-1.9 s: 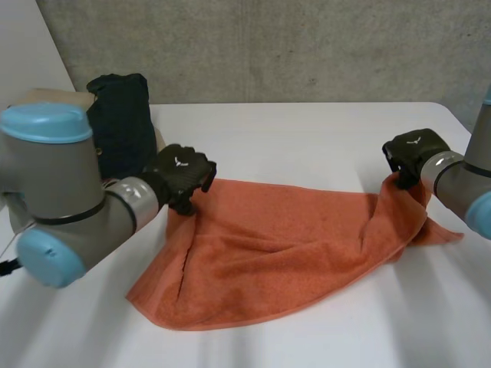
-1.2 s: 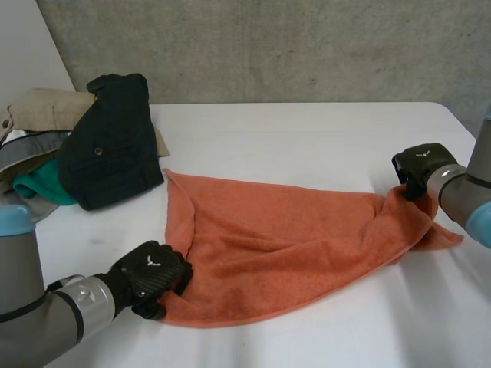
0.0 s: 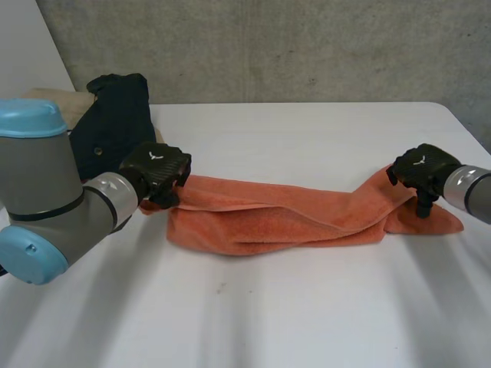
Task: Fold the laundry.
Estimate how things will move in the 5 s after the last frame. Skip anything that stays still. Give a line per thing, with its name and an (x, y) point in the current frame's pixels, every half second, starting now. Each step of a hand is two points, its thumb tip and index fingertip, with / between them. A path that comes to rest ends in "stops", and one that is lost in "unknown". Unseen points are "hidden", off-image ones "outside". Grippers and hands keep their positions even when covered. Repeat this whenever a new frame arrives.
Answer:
orange towel: (295, 215) (294, 121) (292, 26) (282, 149) (279, 186) (278, 186) (282, 201) (303, 228) (306, 221) (309, 213) (314, 204)
left robot hand: (176, 202)/(181, 186) outside outside (173, 223)/(182, 205) (182, 245)/(194, 220) (158, 237)/(168, 215) (141, 256)/(156, 232) (147, 249)/(160, 230) (159, 233)/(178, 201) (170, 217)/(197, 173) (177, 201)/(207, 148)
right robot hand: (422, 215)/(394, 183) outside outside (398, 209)/(398, 185) (399, 214)/(396, 191) (406, 215)/(398, 194) (440, 238)/(423, 222) (466, 237)/(447, 219) (458, 219)/(438, 189) (449, 202)/(428, 158) (450, 176)/(433, 122)

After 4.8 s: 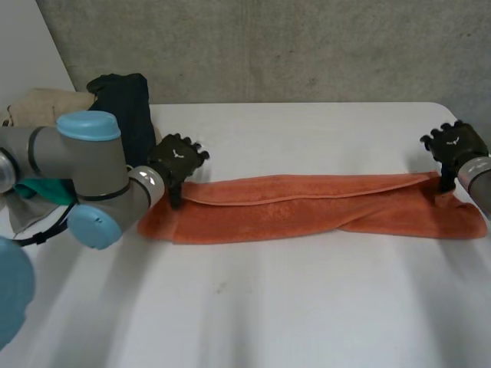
orange towel: (311, 209) (319, 198) (327, 187) (322, 191) (316, 195) (313, 197) (312, 199) (309, 203) (306, 207) (314, 203) (292, 204)
left robot hand: (176, 207)/(208, 156) (177, 191)/(206, 136) (178, 176)/(203, 117) (176, 191)/(203, 131) (174, 206)/(203, 146) (172, 220)/(202, 159) (172, 222)/(203, 160) (176, 213)/(206, 147) (180, 203)/(210, 134) (218, 201)/(248, 134) (197, 201)/(225, 131)
right robot hand: (444, 191)/(422, 140) (459, 154)/(449, 95) (473, 118)/(476, 50) (469, 137)/(466, 73) (464, 156)/(457, 96) (464, 185)/(455, 143) (444, 209)/(433, 184) (386, 205)/(362, 163) (327, 200)/(290, 141) (386, 197)/(371, 167) (297, 230)/(259, 190)

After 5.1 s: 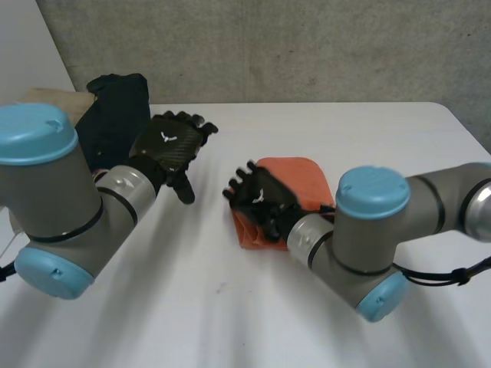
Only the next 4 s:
orange towel: (285, 204) (285, 205) (282, 203) (281, 204) (281, 205) (281, 205) (287, 203) (324, 189) (440, 143)
left robot hand: (189, 202)/(216, 130) (288, 184)/(324, 114) (262, 228)/(285, 173) (266, 199)/(292, 137) (253, 216)/(279, 156) (250, 207)/(286, 139) (258, 203)/(309, 121) (264, 220)/(323, 128) (266, 209)/(325, 113)
right robot hand: (270, 238)/(225, 193) (361, 186)/(356, 121) (333, 215)/(316, 157) (335, 203)/(320, 141) (322, 224)/(305, 166) (331, 232)/(325, 171) (334, 216)/(336, 164) (352, 188)/(355, 156) (466, 131)/(475, 107)

